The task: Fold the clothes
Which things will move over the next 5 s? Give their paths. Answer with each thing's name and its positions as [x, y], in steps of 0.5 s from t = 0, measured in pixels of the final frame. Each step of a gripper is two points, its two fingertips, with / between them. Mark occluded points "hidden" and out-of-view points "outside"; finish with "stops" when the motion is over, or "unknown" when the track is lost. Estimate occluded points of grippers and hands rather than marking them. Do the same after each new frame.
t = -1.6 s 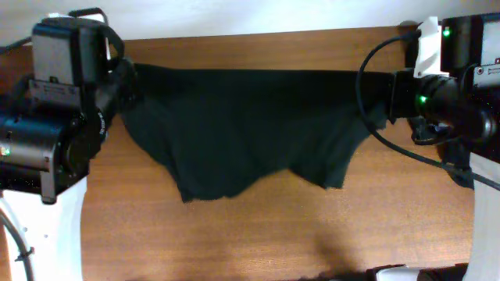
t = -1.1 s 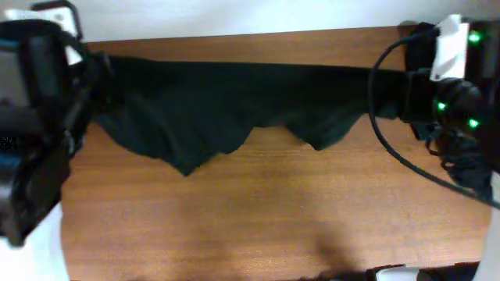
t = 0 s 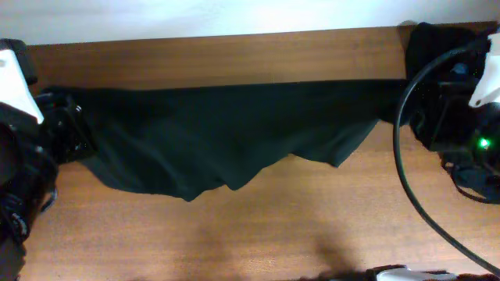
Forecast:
black t-shirt: [220, 133] [228, 139] [235, 146] [239, 138] [241, 122] [243, 122] [245, 126] stops
robot's left gripper: [59, 93]/[59, 93] [52, 131]/[52, 131] [81, 124]/[81, 124] [108, 73]/[108, 73] [132, 59]/[134, 59] [142, 41]/[169, 35] [144, 56]/[184, 56] [156, 113]/[195, 111] [209, 144]/[209, 144] [216, 156]/[216, 156] [216, 153]/[216, 153]
robot's right gripper: [420, 85]/[420, 85] [409, 111]/[409, 111] [397, 112]/[397, 112] [378, 72]/[378, 72] [353, 57]/[353, 57] [319, 33]/[352, 34] [320, 61]/[357, 58] [337, 108]/[339, 108] [325, 144]/[325, 144] [323, 151]/[323, 151] [347, 152]/[349, 152]

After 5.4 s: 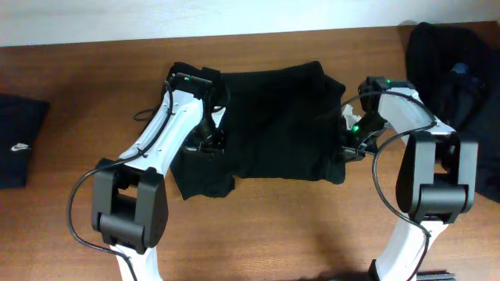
robot's right gripper: [337, 162]/[338, 163] [325, 163]/[330, 163] [314, 160]/[329, 161] [321, 155]/[336, 156] [330, 152]/[340, 152] [332, 151]/[342, 151] [334, 151]/[346, 151] [316, 153]/[328, 152] [314, 153]/[328, 152] [317, 145]/[331, 143] [324, 141]/[337, 139]

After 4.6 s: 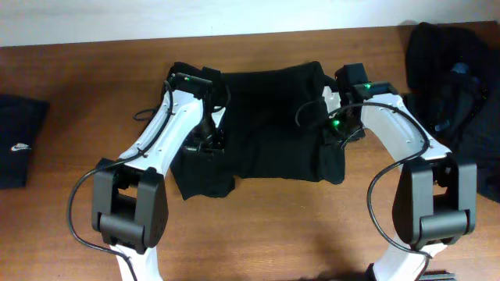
robot's right gripper: [320, 142]/[334, 139] [325, 140]/[338, 138] [332, 142]/[345, 141] [326, 148]/[339, 148] [322, 144]/[334, 143] [320, 144]/[335, 143] [331, 144]/[346, 144] [326, 146]/[341, 146] [321, 147]/[335, 146] [324, 146]/[332, 146] [328, 147]/[328, 147]

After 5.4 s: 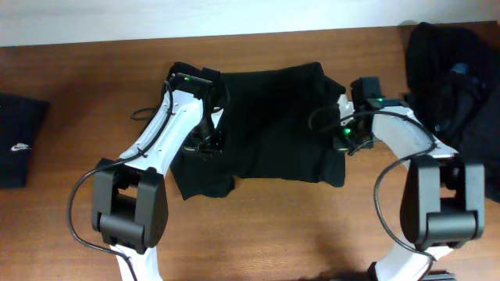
robot's left gripper: [207, 157]/[209, 157] [207, 157]/[209, 157] [199, 155]/[210, 156] [196, 145]/[211, 144] [179, 145]/[200, 143] [172, 162]/[191, 158] [184, 166]/[190, 165] [168, 172]/[174, 170] [157, 163]/[173, 160] [162, 174]/[183, 168] [185, 198]/[203, 194]
robot's right gripper: [336, 146]/[336, 146] [345, 146]/[346, 146] [338, 144]/[357, 144] [343, 154]/[343, 154] [334, 161]/[334, 161] [333, 161]/[333, 161] [330, 163]/[330, 163] [344, 166]/[344, 166] [349, 165]/[350, 165] [340, 164]/[356, 165] [339, 164]/[356, 165]

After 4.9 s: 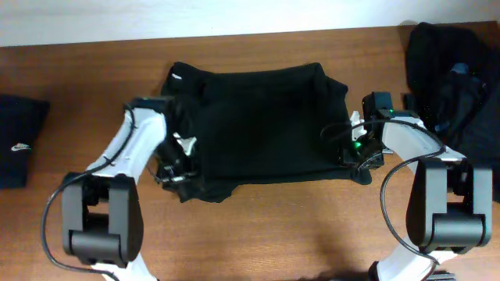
robot's left gripper: [187, 195]/[205, 191] [160, 186]/[186, 181] [169, 200]/[192, 196] [174, 200]/[192, 195] [174, 197]/[192, 193] [184, 195]/[186, 194] [184, 165]/[184, 165] [176, 146]/[188, 143] [164, 164]/[190, 161] [174, 163]/[199, 169] [181, 174]/[194, 177]

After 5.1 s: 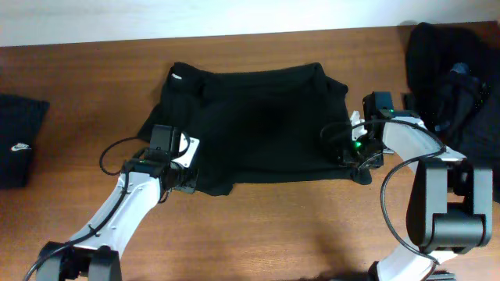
robot's left gripper: [181, 174]/[195, 177] [176, 166]/[196, 172] [180, 168]/[193, 172] [183, 185]/[184, 185] [187, 193]/[189, 193] [195, 211]/[197, 210] [176, 216]/[196, 212] [189, 224]/[189, 224] [207, 209]/[207, 209] [205, 202]/[205, 202] [199, 190]/[199, 190]

